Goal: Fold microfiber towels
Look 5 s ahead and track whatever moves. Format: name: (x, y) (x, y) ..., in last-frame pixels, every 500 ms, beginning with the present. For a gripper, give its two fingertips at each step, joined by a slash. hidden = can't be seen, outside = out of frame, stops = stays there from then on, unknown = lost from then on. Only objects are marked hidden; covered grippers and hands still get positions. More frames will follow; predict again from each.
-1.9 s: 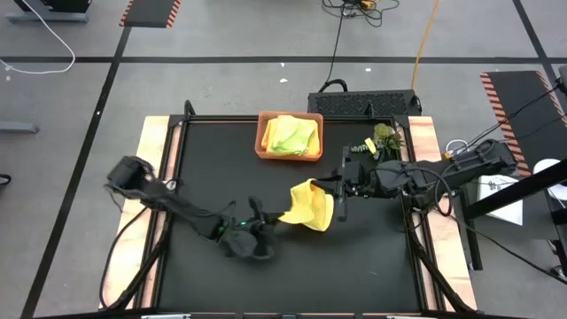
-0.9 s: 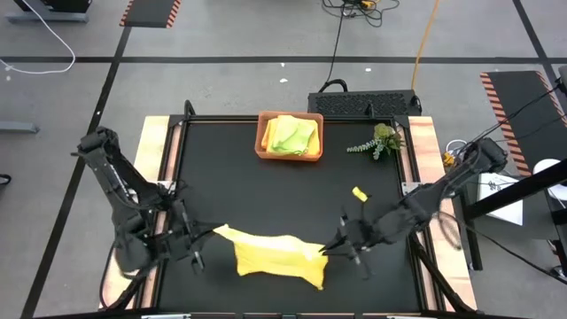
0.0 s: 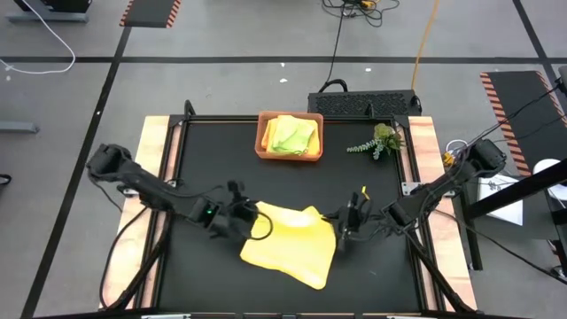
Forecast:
yellow microfiber towel: (291, 244) (297, 229) (298, 231) stops
left gripper: (258, 203)/(258, 201) (270, 184)/(269, 182) (264, 206)/(264, 204) (258, 228)/(258, 225) (257, 235)/(257, 232) (260, 228)/(266, 221) (262, 222)/(268, 215) stops
right gripper: (322, 219)/(322, 216) (332, 197)/(333, 194) (329, 217)/(329, 215) (325, 238)/(325, 236) (325, 243)/(325, 241) (326, 236)/(326, 229) (319, 239)/(319, 228) (316, 257)/(316, 244) stops

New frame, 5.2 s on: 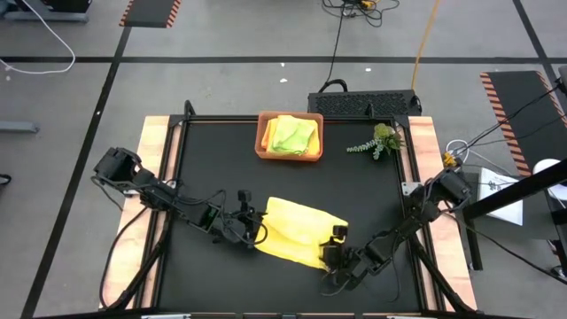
yellow microfiber towel: (300, 234) (300, 234) (301, 233) (303, 225) (304, 222) (303, 228) (303, 232) (303, 235) (302, 238) stops
left gripper: (264, 218)/(268, 213) (264, 218)/(268, 213) (265, 213)/(269, 208) (273, 188)/(274, 185) (277, 176)/(277, 174) (274, 193)/(275, 190) (267, 218)/(270, 215) (261, 233)/(263, 230) (259, 241)/(260, 239) (262, 245)/(264, 240) (269, 250)/(271, 241)
right gripper: (319, 258)/(319, 245) (319, 248)/(318, 243) (326, 235)/(325, 231) (338, 208)/(338, 205) (342, 196)/(343, 194) (338, 213)/(339, 211) (335, 233)/(337, 230) (334, 247)/(336, 244) (334, 262)/(333, 257) (343, 273)/(334, 263) (347, 272)/(332, 259)

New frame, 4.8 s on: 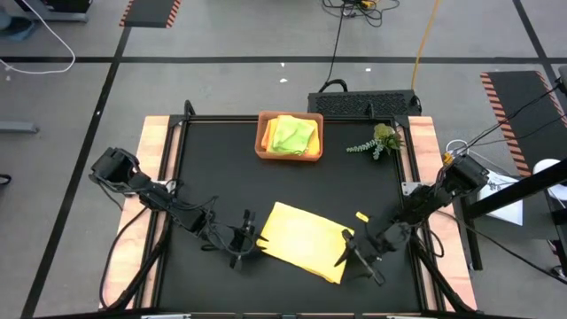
left gripper: (266, 249)/(268, 240) (273, 251)/(275, 242) (280, 252)/(281, 244) (284, 253)/(285, 244) (286, 249)/(287, 241) (287, 244)/(288, 237) (288, 240)/(289, 233) (288, 240)/(289, 233) (287, 242)/(288, 235) (277, 258)/(279, 251) (272, 258)/(273, 252)
right gripper: (353, 278)/(335, 266) (339, 262)/(328, 250) (324, 246)/(321, 234) (322, 242)/(320, 230) (321, 239)/(321, 228) (321, 235)/(322, 225) (324, 234)/(327, 223) (337, 235)/(340, 227) (340, 232)/(342, 225) (335, 225)/(334, 220) (334, 226)/(332, 223)

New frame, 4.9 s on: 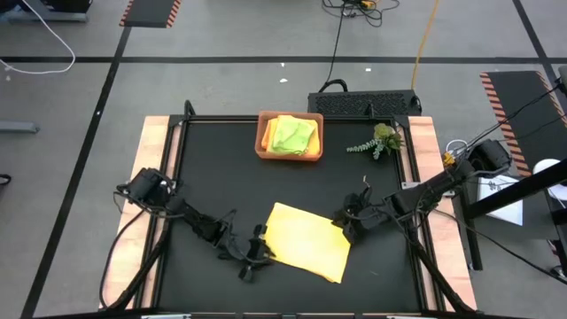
left gripper: (274, 263)/(276, 256) (264, 239)/(265, 236) (258, 244)/(258, 241) (259, 244)/(259, 241) (260, 244)/(260, 241) (260, 236)/(262, 232) (260, 228)/(265, 224) (260, 224)/(265, 217) (260, 230)/(260, 215) (260, 222)/(260, 218) (260, 214)/(260, 211)
right gripper: (334, 225)/(332, 222) (334, 229)/(333, 227) (320, 190)/(321, 188) (303, 193)/(305, 187) (285, 196)/(289, 186) (286, 200)/(289, 193) (287, 204)/(289, 199) stops

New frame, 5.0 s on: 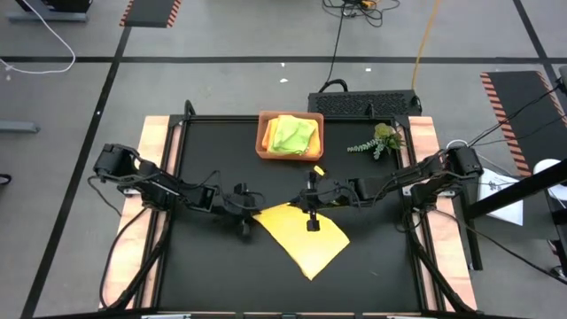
yellow microfiber towel: (303, 236) (300, 232) (291, 215) (288, 213) (289, 212) (292, 215) (293, 217) (293, 217) (293, 217) (293, 217) (291, 213)
left gripper: (260, 214)/(260, 211) (260, 203)/(260, 201) (264, 176)/(264, 174) (263, 183)/(263, 181) (265, 205)/(265, 202) (268, 224)/(268, 221) (272, 229)/(272, 223) (275, 224)/(275, 214) (276, 214)/(277, 205) (277, 204)/(278, 195) (272, 196)/(273, 192)
right gripper: (288, 205)/(289, 203) (293, 205)/(294, 202) (300, 198)/(301, 195) (303, 199)/(304, 196) (306, 203)/(307, 200) (308, 217)/(309, 215) (307, 223)/(309, 216) (306, 218)/(309, 207) (309, 213)/(312, 202) (311, 207)/(315, 197) (312, 198)/(315, 194)

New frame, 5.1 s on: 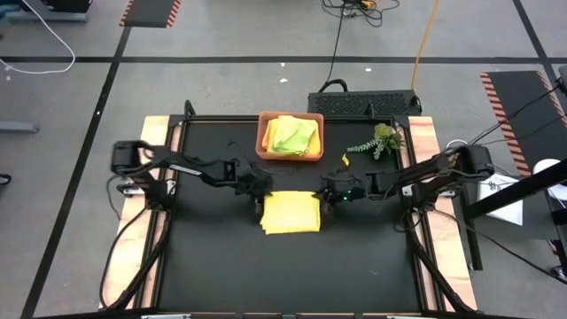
yellow microfiber towel: (291, 212) (292, 161) (286, 140) (287, 136) stops
left gripper: (271, 194)/(271, 191) (269, 154)/(269, 152) (265, 127)/(265, 124) (267, 124)/(268, 120) (268, 125)/(272, 119) (260, 124)/(262, 119) (238, 143)/(238, 141) (215, 154)/(215, 152) (220, 162)/(220, 161) stops
right gripper: (313, 196)/(315, 193) (315, 151)/(315, 148) (307, 129)/(308, 127) (308, 126)/(309, 122) (312, 127)/(315, 121) (326, 127)/(328, 118) (344, 147)/(345, 144) (354, 161)/(355, 160) (355, 175)/(356, 174) stops

